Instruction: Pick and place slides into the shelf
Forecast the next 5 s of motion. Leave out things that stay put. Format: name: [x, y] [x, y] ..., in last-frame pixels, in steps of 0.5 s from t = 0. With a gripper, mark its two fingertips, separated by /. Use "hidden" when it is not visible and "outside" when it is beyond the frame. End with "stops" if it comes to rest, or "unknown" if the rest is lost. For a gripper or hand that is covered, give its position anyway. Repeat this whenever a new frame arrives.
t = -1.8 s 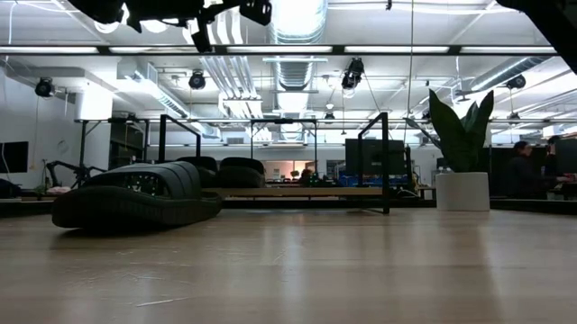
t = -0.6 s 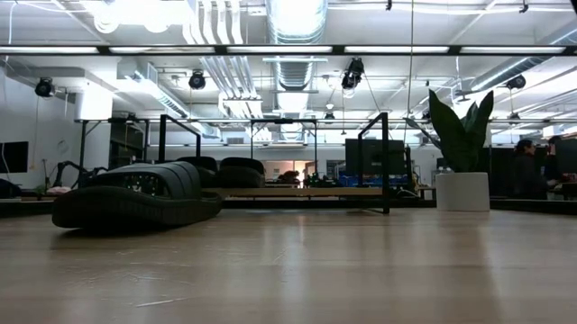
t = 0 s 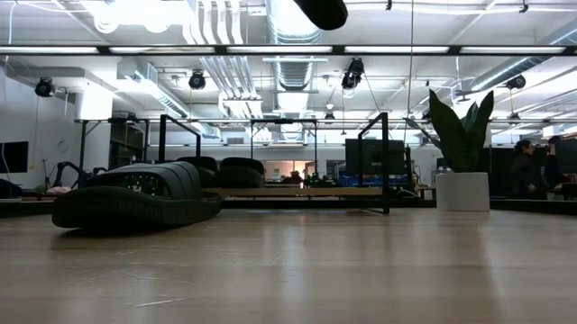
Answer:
black slide sandal: [318, 6] [307, 10] [305, 12] [303, 13] [292, 18] [285, 27] [284, 37] [285, 35] [286, 32] [297, 40] [314, 53]
robot's right gripper: outside outside outside outside outside outside outside outside outside outside [308, 8]/[308, 7]

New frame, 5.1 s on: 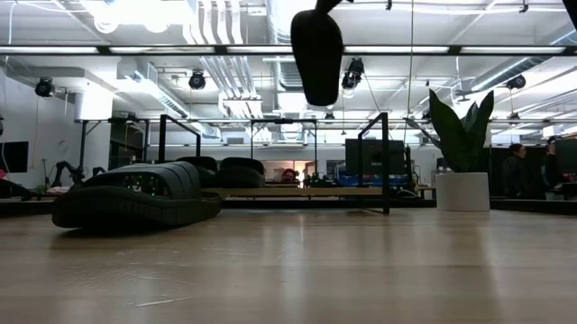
black slide sandal: [317, 56] [324, 99] [327, 116] [343, 151] [350, 161] [355, 169] [355, 170] [356, 170] [356, 170] [352, 171] [349, 167]
robot's right gripper: [313, 17]/[313, 16] [321, 57]/[321, 56] [327, 84]/[327, 83] [344, 126]/[344, 125] [348, 141]/[348, 139] [368, 165]/[368, 162] [360, 144]/[361, 139] [360, 147]/[357, 138] [363, 162]/[360, 153] [357, 165]/[356, 159] [354, 149]/[354, 148]

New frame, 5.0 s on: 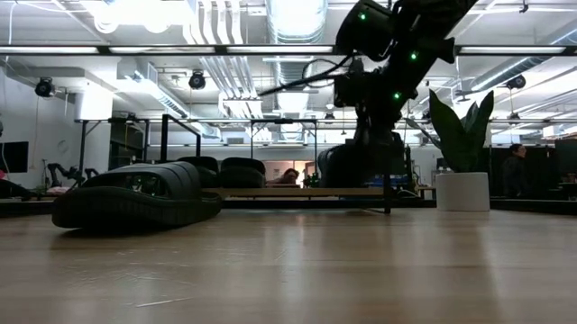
black slide sandal: [349, 167] [347, 153] [348, 159] [353, 169] stops
black slide sandal: [140, 198] [140, 198] [140, 198] [140, 198] [140, 198] [140, 198] [140, 198] [140, 198] [140, 198] [135, 199] [124, 200]
robot's left gripper: outside outside outside outside outside outside [170, 21]/outside [160, 104]/[143, 77] [173, 162]/[157, 142] [164, 174]/[149, 153] [151, 173]/[145, 165]
robot's right gripper: [354, 149]/[354, 148] [352, 131]/[352, 130] [348, 138]/[348, 138] [356, 164]/[357, 164] [361, 159]/[362, 152] [358, 113]/[366, 107] [348, 60]/[358, 62] [341, 73]/[351, 75] [337, 83]/[347, 84] stops

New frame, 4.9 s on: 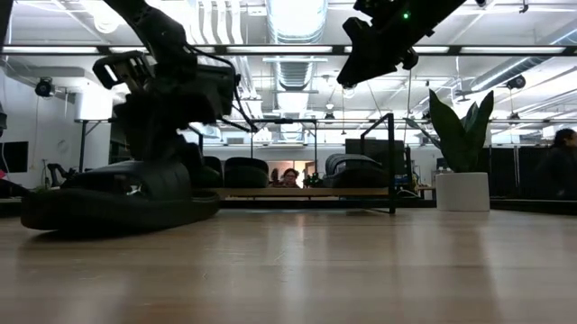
black slide sandal: [124, 200] [123, 201] [108, 167] [167, 103] [226, 38] [246, 31] [265, 24] [277, 27] [287, 32] [296, 37] [293, 65]
robot's left gripper: [153, 171]/[145, 160] [150, 170]/[145, 164] [132, 129]/[132, 129] [200, 13]/[200, 13] [226, 4]/[226, 4] [241, 5]/[241, 5] outside outside outside outside outside
robot's right gripper: [338, 82]/[347, 83] [339, 82]/[346, 83] [327, 62]/[334, 64] outside outside outside outside outside outside outside [303, 16]/[303, 14]

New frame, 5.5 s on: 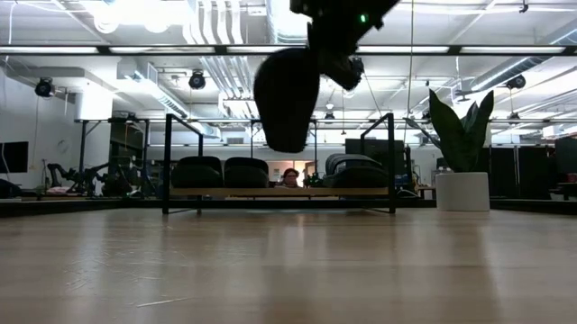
black slide sandal: [287, 98] [295, 134] [299, 144] [302, 148] [296, 134] [290, 121] [287, 115] [290, 134] [294, 154] [297, 170] [297, 171]
robot's right gripper: [292, 77]/[292, 74] [302, 118]/[302, 116] [305, 130]/[305, 128] [308, 143]/[309, 140] [303, 121]/[307, 124] [298, 111]/[298, 110] [282, 87]/[283, 86] [296, 123]/[296, 122] [298, 127]/[304, 132] [295, 121]/[299, 124] [307, 135]/[304, 127]

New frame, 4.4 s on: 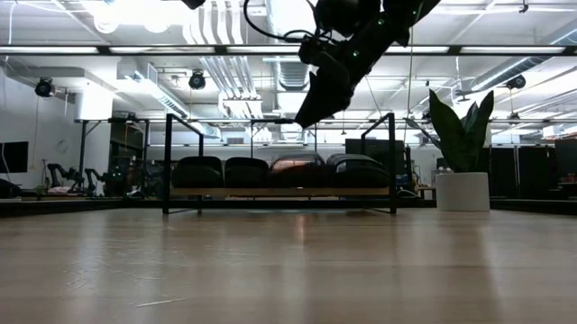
robot's right gripper: [296, 123]/[301, 127] [304, 131]/[302, 124] [313, 150]/[309, 139] [316, 161]/[311, 147] [307, 154]/[302, 139] [297, 172]/[291, 155] [288, 163]/[286, 147] [296, 157]/[296, 157] [296, 144]/[296, 144] [298, 150]/[298, 148] [293, 154]/[294, 146]

